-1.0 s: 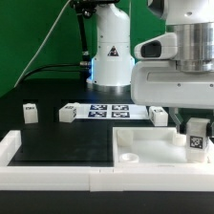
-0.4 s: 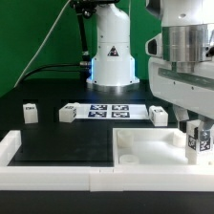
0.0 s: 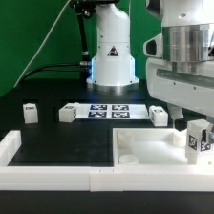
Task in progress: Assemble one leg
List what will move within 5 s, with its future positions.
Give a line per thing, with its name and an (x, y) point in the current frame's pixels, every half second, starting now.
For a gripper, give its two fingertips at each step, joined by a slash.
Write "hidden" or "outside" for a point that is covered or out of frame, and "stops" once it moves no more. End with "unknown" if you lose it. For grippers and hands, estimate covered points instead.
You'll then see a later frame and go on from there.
gripper: (183, 131)/(206, 140) (177, 132)/outside (179, 135)/outside (181, 136)/outside (189, 135)/(208, 134) (189, 134)/(206, 137) (190, 133)/(201, 139) (186, 132)/(207, 141) (181, 134)/outside (181, 137)/outside (186, 138)/(211, 134)

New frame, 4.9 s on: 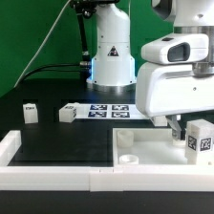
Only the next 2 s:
white table leg with markers: (199, 143) (197, 143) (195, 142) (189, 141) (181, 140)
white square tabletop: (160, 151) (159, 150) (158, 150) (154, 148) (149, 147)
gripper: (181, 139)/outside (190, 137)/(206, 135) (188, 135)/(207, 137) (172, 132)/(189, 137) (162, 130)/(190, 139)

